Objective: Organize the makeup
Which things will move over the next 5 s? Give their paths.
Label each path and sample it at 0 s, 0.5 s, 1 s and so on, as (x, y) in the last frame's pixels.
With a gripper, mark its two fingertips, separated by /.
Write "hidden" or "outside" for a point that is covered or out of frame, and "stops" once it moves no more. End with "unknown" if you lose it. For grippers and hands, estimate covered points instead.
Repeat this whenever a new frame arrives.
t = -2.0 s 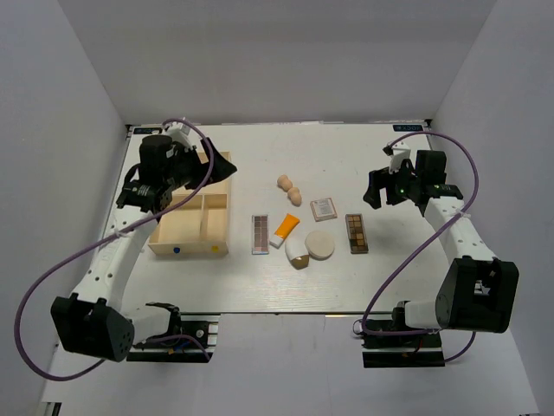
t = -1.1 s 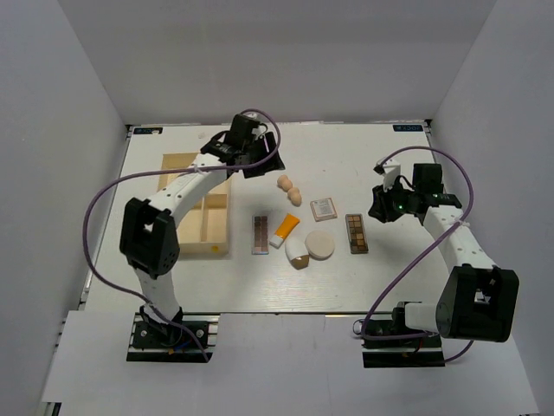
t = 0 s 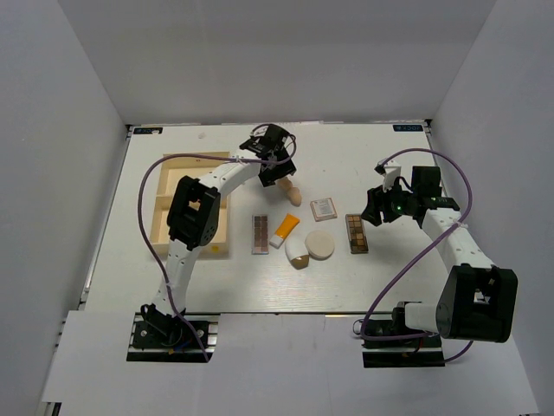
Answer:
beige makeup sponge: (285, 183) (285, 183) (286, 181) hidden (195, 172) (209, 185) (214, 187) (214, 187) (214, 187) hidden hidden
beige makeup sponge: (294, 197) (294, 197) (294, 197) (294, 197) (294, 197) (294, 197) (287, 190) (230, 159) (213, 171) hidden hidden
robot's left gripper: (275, 183)/(291, 174) (279, 186)/(289, 181) (280, 172)/(283, 171) (207, 149)/(210, 146) (182, 170)/(197, 158) (183, 171)/(198, 158) (202, 181)/(213, 172) (206, 184)/(217, 178) (201, 191)/(211, 187) (230, 187)/(233, 185) (298, 214)/(309, 213)
robot's right gripper: (362, 215)/(375, 208) (362, 215)/(375, 208) (353, 220)/(364, 211) (324, 214)/(332, 203) (296, 196)/(309, 187) (290, 196)/(303, 188) (289, 193)/(290, 192) (226, 163)/(227, 160) (209, 181)/(219, 167) (248, 140)/(249, 140) (339, 175)/(355, 171)

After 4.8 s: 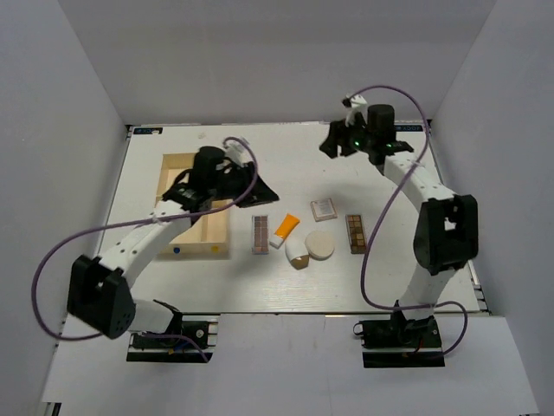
round cream powder puff: (320, 245) (320, 245) (320, 245) (320, 245) (283, 182) (227, 161) (212, 169) (216, 172) stops
long mauve eyeshadow palette: (260, 234) (260, 234) (260, 234) (260, 234) (260, 234) (260, 234) (260, 234) (260, 234) (260, 234) (260, 234) (258, 223)
robot's left gripper: (273, 199)/(278, 197) (308, 225)/(323, 226) (303, 235)/(316, 238) (312, 242)/(313, 242) (282, 175)/(282, 175) (206, 161)/(206, 161) (180, 172)/(199, 159) (235, 179)/(254, 173) (253, 210)/(271, 209) (251, 227)/(273, 228) (252, 228)/(268, 229)
robot's right gripper: (319, 148)/(333, 142) (355, 187)/(372, 183) (362, 189)/(378, 187) (361, 193)/(377, 190) (359, 199)/(374, 195) (358, 199)/(373, 196) (358, 202)/(374, 196) (358, 208)/(360, 207) (350, 212)/(358, 207) stops

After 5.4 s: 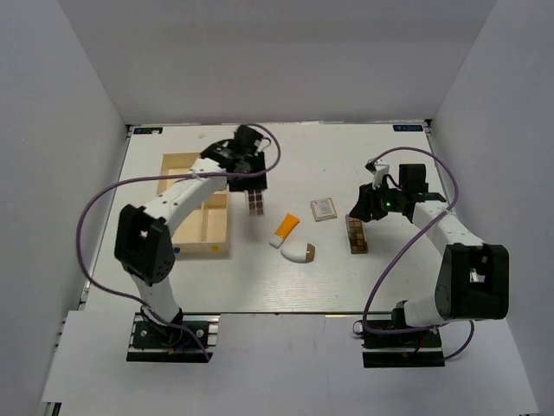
long mauve eyeshadow palette: (255, 196) (192, 199) (179, 223) (185, 226) stops
long brown eyeshadow palette: (357, 233) (357, 233) (357, 233) (357, 233) (357, 233) (356, 233) (339, 218) (274, 185) (189, 199) (180, 217) (180, 225)
robot's left gripper: (244, 190)/(262, 189) (175, 197)/(192, 191) (164, 219)/(182, 213) (161, 206)/(185, 198) (171, 188)/(194, 177) (171, 193)/(194, 181) (170, 193)/(193, 181) (171, 179)/(192, 169) (160, 182)/(182, 174) (159, 188)/(180, 179) (162, 189)/(183, 179)
robot's right gripper: (350, 214)/(358, 210) (350, 217)/(358, 213) (349, 218)/(361, 212) (348, 222)/(365, 214) (348, 231)/(367, 224) (348, 230)/(363, 224) (335, 215)/(347, 207) (259, 180)/(266, 169) (179, 195)/(185, 188) (167, 217)/(176, 210) (172, 216)/(185, 202)

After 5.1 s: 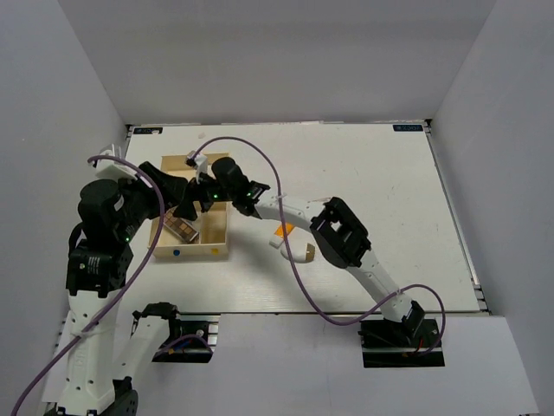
small square pink compact: (323, 209) (323, 209) (323, 209) (323, 209) (323, 209) (323, 209) (323, 209) (318, 209) (309, 207) (254, 174) hidden
robot's left gripper: (165, 187)/(185, 178) (204, 182)/(215, 176) (262, 200)/(281, 197) (270, 216)/(292, 217) (273, 220)/(295, 223) (260, 227)/(284, 229) (253, 218)/(278, 218) (245, 221)/(271, 219) (232, 205)/(257, 201) (235, 188)/(257, 186) (228, 186)/(248, 188)
robot's right gripper: (174, 212)/(187, 197) (285, 144)/(285, 144) (324, 194)/(336, 191) (334, 198)/(347, 195) (332, 205)/(350, 200) (322, 211)/(341, 203) (313, 213)/(334, 204) (309, 213)/(328, 205) (297, 210)/(313, 200) (224, 183)/(233, 168) (174, 223)/(179, 209)

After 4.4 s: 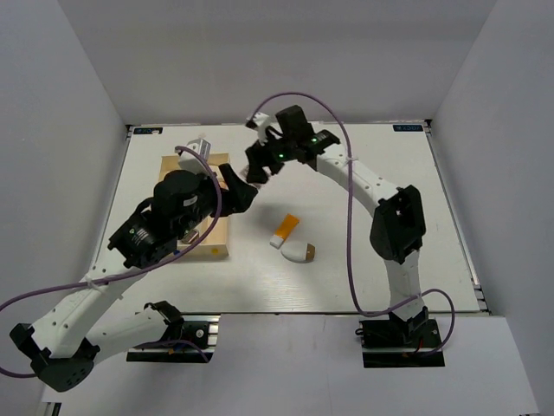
small square pink compact: (254, 174) hidden hidden hidden hidden hidden hidden (167, 237) hidden hidden hidden
orange tube with white cap: (285, 230) (285, 230) (285, 230) (285, 230) (285, 230) (285, 230) (285, 230) (284, 229) (260, 217) (223, 208) (217, 228)
robot's left gripper: (232, 191)/(256, 188) (230, 185)/(250, 187) (226, 190)/(246, 190) (236, 189)/(248, 189) (281, 207)/(281, 207) (272, 222)/(294, 225) (273, 223)/(294, 228) (281, 232)/(289, 235) (268, 202)/(276, 203) (212, 215)/(219, 215) (200, 223)/(220, 220)
robot's right gripper: (247, 181)/(258, 167) (180, 222)/(185, 208) (166, 229)/(173, 211) (188, 200)/(189, 195) (297, 173)/(297, 173) (324, 216)/(338, 205) (331, 216)/(346, 206) (332, 215)/(347, 205) (331, 218)/(345, 208) (329, 222)/(342, 210) (329, 226)/(341, 213)

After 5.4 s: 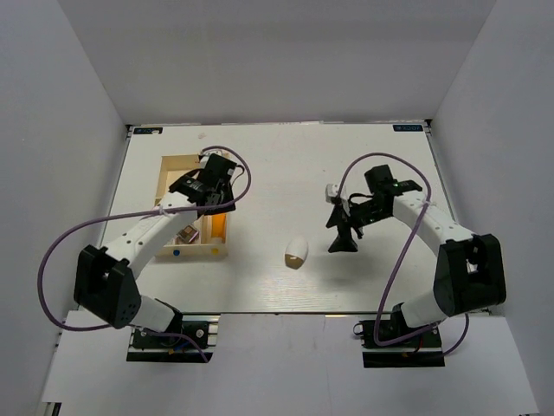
white bottle with brown cap: (296, 252) (297, 253) (297, 253) (297, 253) (296, 250) (292, 243) (255, 213) (215, 215) (211, 217) (214, 217) (216, 217)
robot's left gripper: (217, 208)/(228, 206) (216, 209)/(238, 203) (263, 229)/(284, 227) (286, 244)/(313, 243) (284, 255)/(307, 256) (283, 251)/(303, 252) (239, 210)/(260, 205) (198, 221)/(218, 216) (196, 223)/(217, 219) (197, 218)/(222, 214) (226, 199)/(251, 194)
robot's right gripper: (327, 250)/(326, 227) (317, 258)/(306, 234) (331, 216)/(335, 210) (351, 209)/(351, 209) (353, 211)/(353, 211) (352, 211)/(352, 211) (351, 212)/(351, 212) (350, 212)/(350, 212) (350, 212)/(350, 212) (350, 212)/(350, 212) (336, 218)/(353, 209)

